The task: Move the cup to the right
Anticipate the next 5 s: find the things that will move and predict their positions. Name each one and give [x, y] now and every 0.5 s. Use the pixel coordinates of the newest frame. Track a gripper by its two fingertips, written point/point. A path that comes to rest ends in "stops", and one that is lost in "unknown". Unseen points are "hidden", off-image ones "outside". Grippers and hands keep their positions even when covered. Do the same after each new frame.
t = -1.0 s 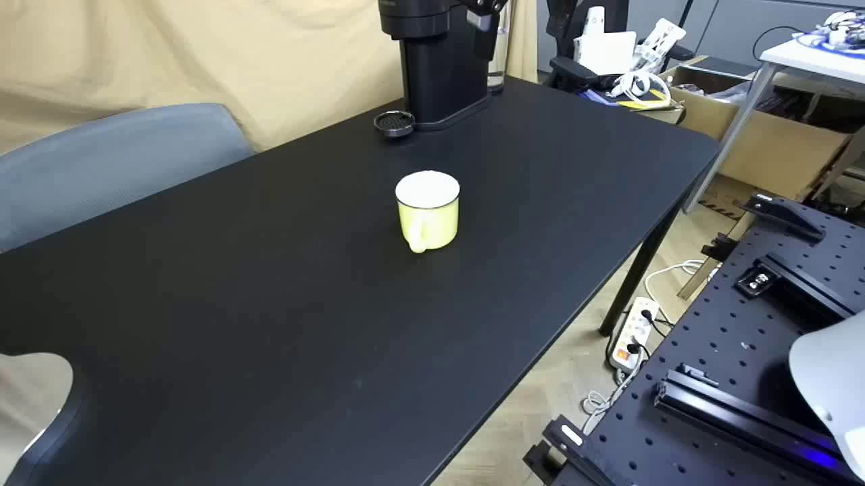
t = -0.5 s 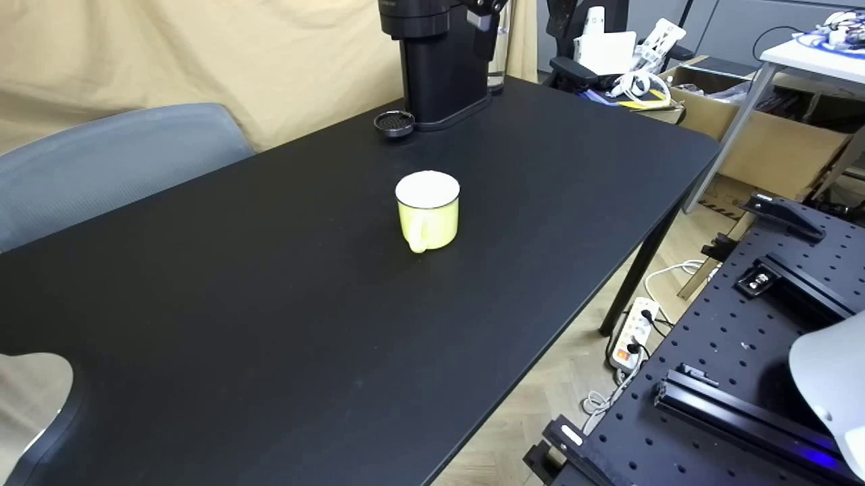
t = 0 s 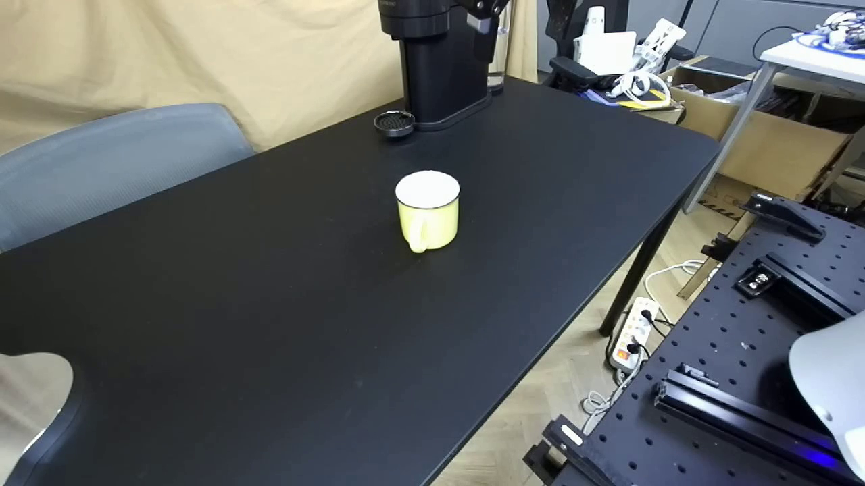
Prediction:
yellow cup: [427, 211] [427, 211] [427, 211] [427, 211] [427, 211] [427, 211] [422, 214] [420, 207] [418, 177] [419, 165] [415, 170]
gripper: [551, 35]/[485, 55] [520, 84]/[466, 105] [466, 131]/[421, 152] [444, 157]/[400, 180] [454, 158]/[412, 181] [459, 185]/[430, 203] [448, 195]/[441, 199] [445, 194]/[440, 196] [442, 156]/[437, 158] [446, 153]/[442, 154] [440, 157]/[435, 159]

